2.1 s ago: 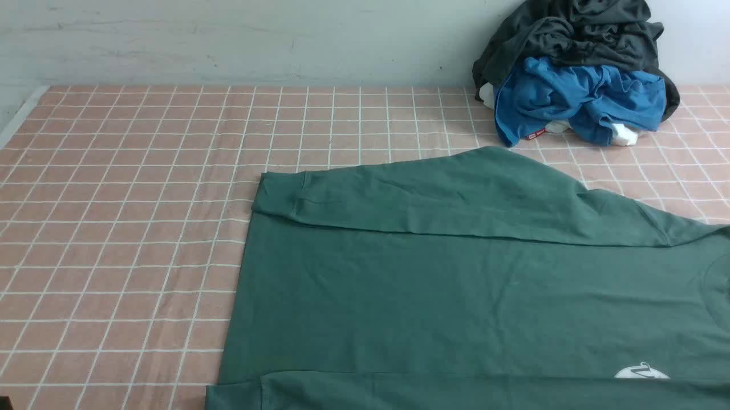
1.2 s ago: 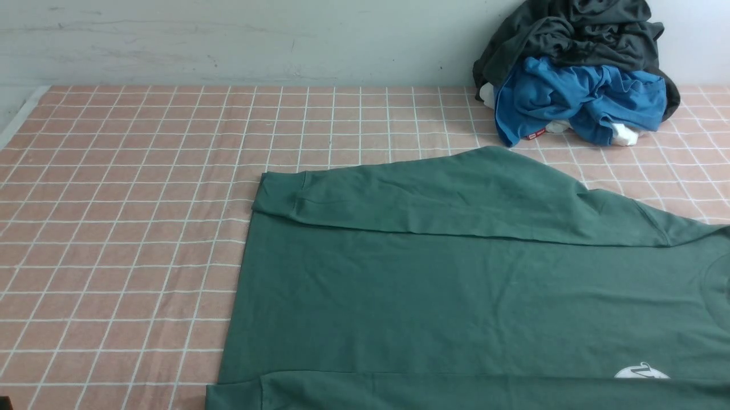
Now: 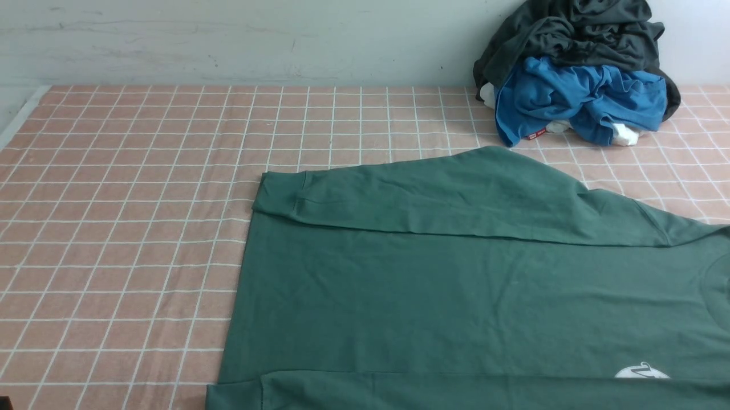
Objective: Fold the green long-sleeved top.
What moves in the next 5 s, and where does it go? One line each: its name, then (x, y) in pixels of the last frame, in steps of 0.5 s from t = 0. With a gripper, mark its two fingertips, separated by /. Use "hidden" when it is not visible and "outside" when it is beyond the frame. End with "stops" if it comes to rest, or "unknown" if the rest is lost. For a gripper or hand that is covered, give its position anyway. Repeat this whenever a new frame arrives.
robot's left gripper: outside outside (83, 391)/(83, 391) (100, 391)/(100, 391) (88, 386)/(96, 391) (226, 369)/(253, 409) (264, 385)/(282, 409) (285, 353)/(287, 355) (314, 227)/(315, 229) (279, 229)/(298, 248) (297, 253)/(327, 287)
robot's right gripper: outside outside outside outside (679, 371)/(679, 371) (651, 397)/(651, 397) (650, 394)/(650, 394) (659, 388)/(659, 388) (670, 384)/(670, 384) (668, 380)/(668, 380) (674, 400)/(674, 400)

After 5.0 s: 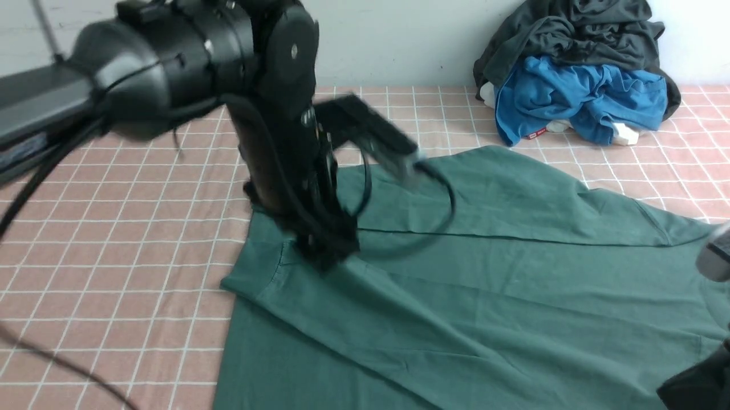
robot's left gripper: (297, 243)/(328, 275) outside outside (246, 363)/(277, 403) (267, 204)/(298, 221) (279, 202)/(300, 226) (291, 204)/(303, 216) (305, 193)/(307, 194) (293, 279)/(295, 281) (297, 294)/(304, 302) (313, 305)/(347, 340)
robot's right gripper: (672, 398)/(672, 398) outside outside (723, 404)/(723, 404) (722, 374)/(722, 374) (722, 372)/(722, 372) (722, 372)/(722, 372) outside outside outside outside

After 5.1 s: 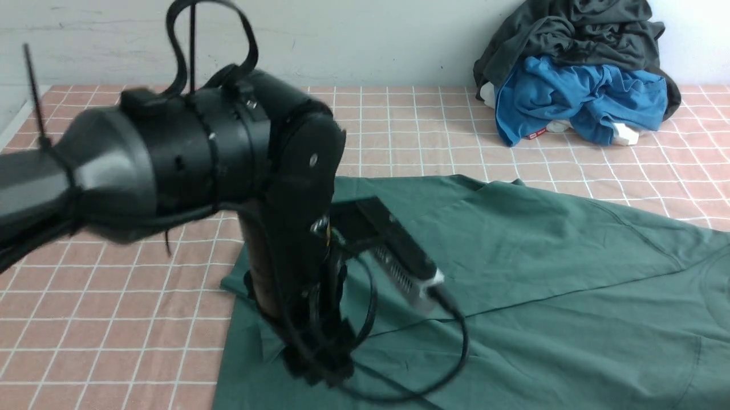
green long-sleeved top: (478, 306) (478, 306) (478, 306) (478, 306) (472, 309) (457, 315) (448, 319) (448, 319) (448, 319) (448, 319) (439, 314)
robot's left gripper: (297, 327)/(325, 369) outside outside outside outside outside outside stops
robot's right gripper: outside outside outside outside outside/(711, 400) outside outside outside outside outside outside

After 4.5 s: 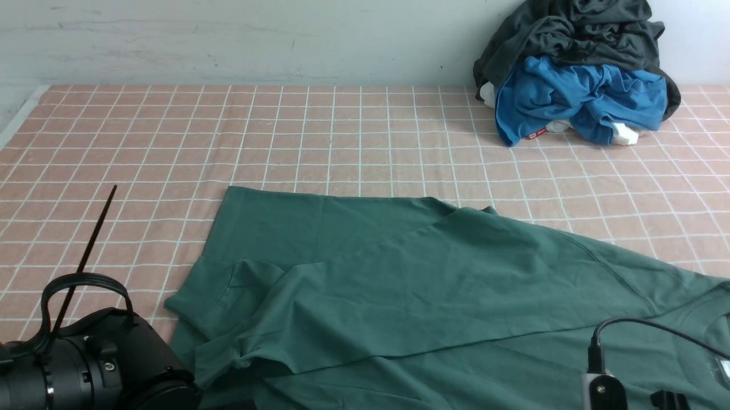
green long-sleeved top: (448, 319) (439, 314) (430, 308) (424, 292) (424, 272) stops
robot's left gripper: outside outside outside (177, 255)/(177, 256) (220, 161)/(220, 161) (214, 189)/(217, 191) (198, 169)/(231, 187) (243, 177)/(249, 181) (249, 221)/(249, 221) (216, 306)/(216, 306) (219, 305)/(219, 305)
robot's right gripper: outside outside outside (616, 280)/(616, 279) (571, 224)/(571, 223) (546, 217)/(553, 209) (489, 237)/(502, 224) (466, 222)/(472, 220) (550, 161)/(557, 159) (688, 258)/(698, 257) (704, 308)/outside

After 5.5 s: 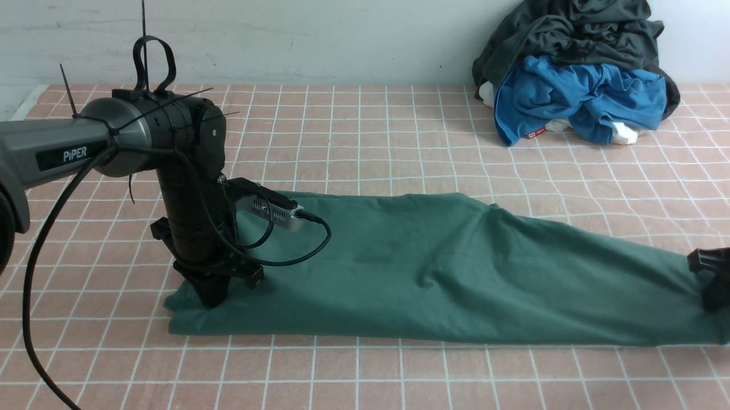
green long-sleeved top: (427, 272) (517, 273) (493, 260) (460, 276) stops
robot's left gripper: (221, 305)/(221, 305) (200, 220)/(200, 220) (166, 170)/(166, 170) (169, 165)/(169, 165) (240, 198)/(240, 198) (340, 301)/(340, 301) (321, 236)/(321, 236) (187, 311)/(187, 311) outside outside outside
robot's right gripper: (708, 304)/(717, 306) outside (545, 136)/(550, 134) (337, 248)/(356, 242) (472, 238)/(510, 210) (559, 280)/(591, 271) (599, 192)/(637, 181) outside outside outside outside

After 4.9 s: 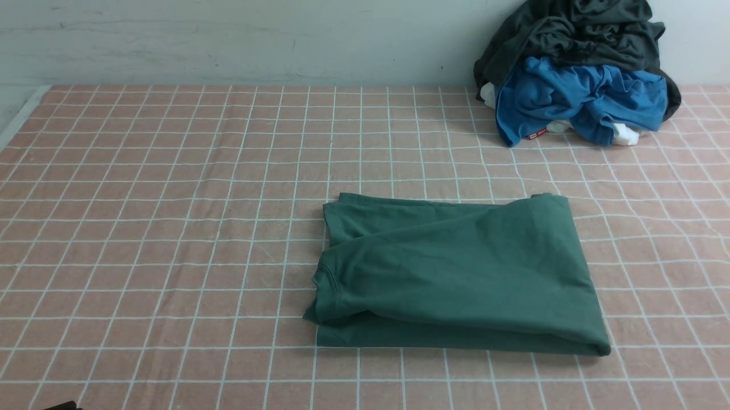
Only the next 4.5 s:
robot's left gripper: outside outside outside outside outside outside (73, 380)/(74, 380) outside outside outside

